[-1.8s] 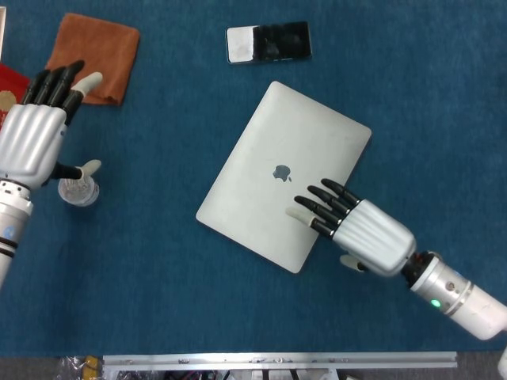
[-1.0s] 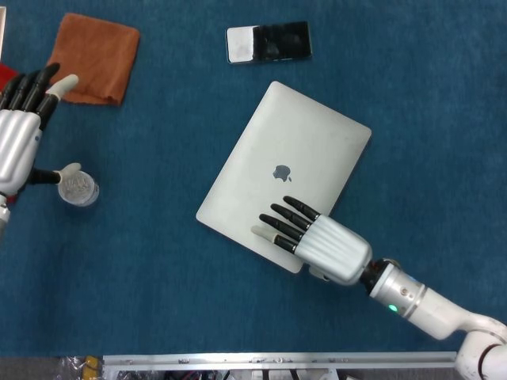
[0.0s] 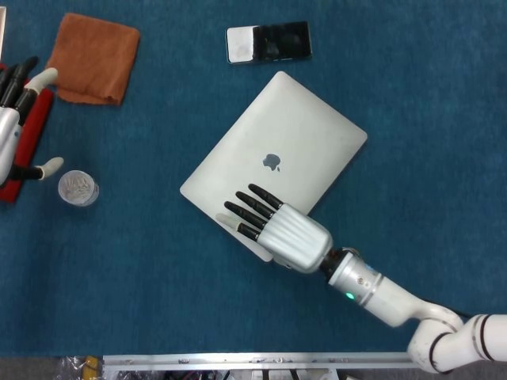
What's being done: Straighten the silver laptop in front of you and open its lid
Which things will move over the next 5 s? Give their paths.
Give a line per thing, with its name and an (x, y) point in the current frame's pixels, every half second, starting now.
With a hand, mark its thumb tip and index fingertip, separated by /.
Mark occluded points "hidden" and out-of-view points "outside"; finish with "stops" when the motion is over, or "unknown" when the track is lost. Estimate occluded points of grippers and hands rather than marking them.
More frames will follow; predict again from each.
silver laptop: (274, 165) (263, 153) stops
left robot hand: (62, 160)/(55, 71) (55, 157)/(47, 66) (59, 158)/(52, 68) (83, 165)/(84, 76) (80, 166)/(71, 78) (67, 160)/(48, 72) (60, 153)/(34, 67) (61, 151)/(31, 66) (61, 152)/(32, 68) (65, 154)/(36, 70) (66, 155)/(38, 70)
right robot hand: (274, 257)/(217, 216) (247, 243)/(191, 199) (246, 243)/(196, 188) (291, 203)/(255, 131) (281, 152)/(250, 104) (265, 124)/(229, 84) (253, 119)/(216, 78) (250, 124)/(213, 81) (251, 126)/(215, 84) (256, 126)/(221, 84) (261, 124)/(225, 81)

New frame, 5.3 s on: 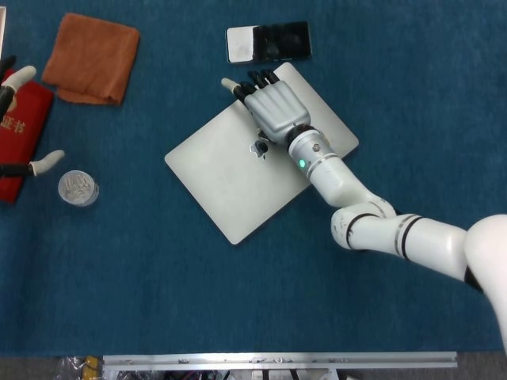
silver laptop: (261, 152) (263, 154) (268, 163) (269, 165) (269, 165) (271, 170) (277, 181) (282, 189) stops
left robot hand: (63, 153)/(34, 69) (61, 154)/(33, 70) (63, 161)/(35, 76) (66, 163)/(39, 78) (62, 160)/(35, 77) (60, 163)/(33, 79) (64, 168)/(38, 84) (68, 175)/(45, 90) (59, 208)/(65, 120) (94, 249)/(110, 164) (148, 276)/(180, 199)
right robot hand: (258, 125)/(223, 81) (259, 127)/(223, 83) (266, 139)/(229, 94) (283, 137)/(246, 90) (278, 136)/(241, 89) (278, 142)/(241, 96) (292, 153)/(254, 107) (306, 163)/(269, 114) (314, 137)/(283, 88) (346, 118)/(322, 55) (363, 104)/(344, 37)

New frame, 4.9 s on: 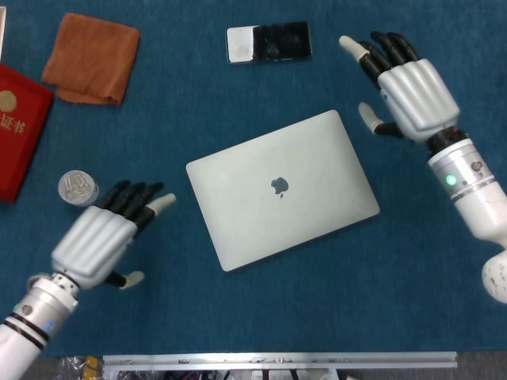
silver laptop: (282, 189) (282, 189) (282, 189) (282, 189) (282, 189) (282, 189) (282, 189) (278, 185) (274, 179) (272, 174) (273, 173)
left robot hand: (143, 275)/(173, 197) (184, 281)/(218, 208) (219, 285)/(257, 216) (231, 279)/(269, 212) (240, 274)/(274, 207) (244, 271)/(276, 204) (242, 270)/(274, 203) (227, 260)/(258, 193) (215, 246)/(247, 179) (209, 234)/(241, 168) (204, 228)/(236, 162)
right robot hand: (361, 105)/(341, 39) (376, 94)/(359, 27) (390, 85)/(374, 17) (397, 82)/(382, 13) (402, 81)/(388, 12) (406, 80)/(394, 11) (407, 81)/(395, 11) (402, 84)/(390, 13) (398, 84)/(386, 12) stops

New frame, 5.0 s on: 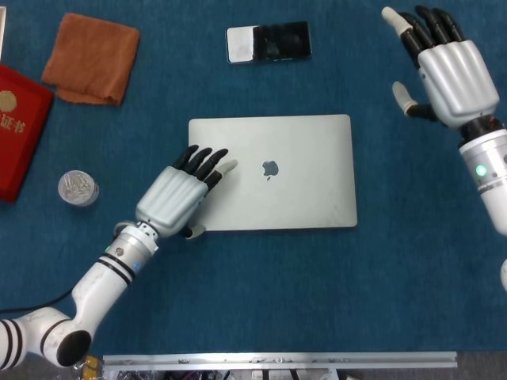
silver laptop: (273, 173) (273, 173) (273, 173) (273, 173) (273, 173) (273, 173) (273, 173) (273, 173) (271, 167) (267, 158) (265, 150)
left robot hand: (204, 228)/(236, 162) (170, 208)/(195, 135) (109, 190)/(118, 108) (58, 181)/(54, 94) (33, 187)/(26, 98) (26, 191)/(17, 102) (20, 191)/(8, 101) (15, 190)/(2, 101) (12, 194)/(0, 106) (5, 203)/(0, 116) (0, 219)/(2, 148)
right robot hand: (395, 84)/(384, 10) (368, 116)/(346, 47) (359, 156)/(334, 90) (337, 196)/(307, 136) (301, 226)/(263, 173) (279, 234)/(239, 187) (270, 236)/(230, 191) (268, 233)/(228, 189) (265, 225)/(226, 185) (260, 213)/(221, 176) (258, 201)/(217, 164)

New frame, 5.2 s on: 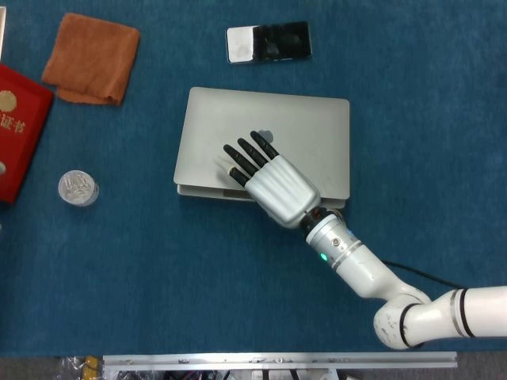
silver laptop: (264, 147) (263, 144) (263, 142) (265, 139) (271, 135) (271, 135) (271, 135) (274, 134) stops
left robot hand: (0, 227)/(4, 166) (53, 265)/(65, 200) (100, 289)/(126, 219) (133, 294)/(167, 223) (147, 288)/(179, 218) (163, 273)/(193, 207) (177, 268)/(208, 204) (191, 264)/(221, 200) stops
right robot hand: (257, 196)/(216, 160) (257, 190)/(214, 153) (257, 184)/(213, 147) (260, 174)/(216, 139) (269, 163)/(225, 127) (269, 159)/(224, 122) (269, 155)/(225, 117) (276, 151)/(232, 112) (280, 147)/(235, 108) (287, 135)/(242, 92) (296, 106)/(254, 60)

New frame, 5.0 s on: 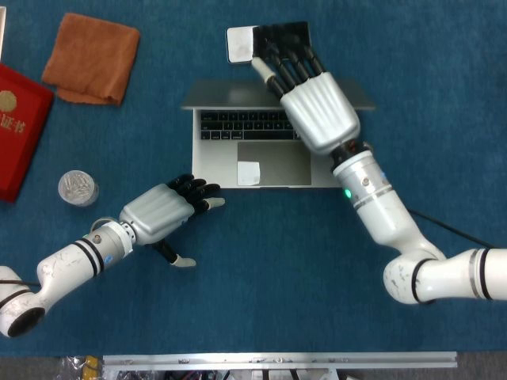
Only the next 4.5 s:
silver laptop: (276, 132) (276, 123) (276, 108) (275, 100) stops
left robot hand: (195, 264)/(223, 201) (194, 264)/(223, 201) (193, 264)/(222, 201) (194, 264)/(223, 202) (180, 245)/(205, 180) (106, 206)/(134, 129) (34, 196)/(31, 109) outside outside outside
right robot hand: (296, 106)/(254, 60) (313, 64)/(276, 14) (338, 31)/(307, 0) (364, 11)/(343, 0) (346, 22)/(328, 0) (421, 53)/(410, 0) outside outside outside outside

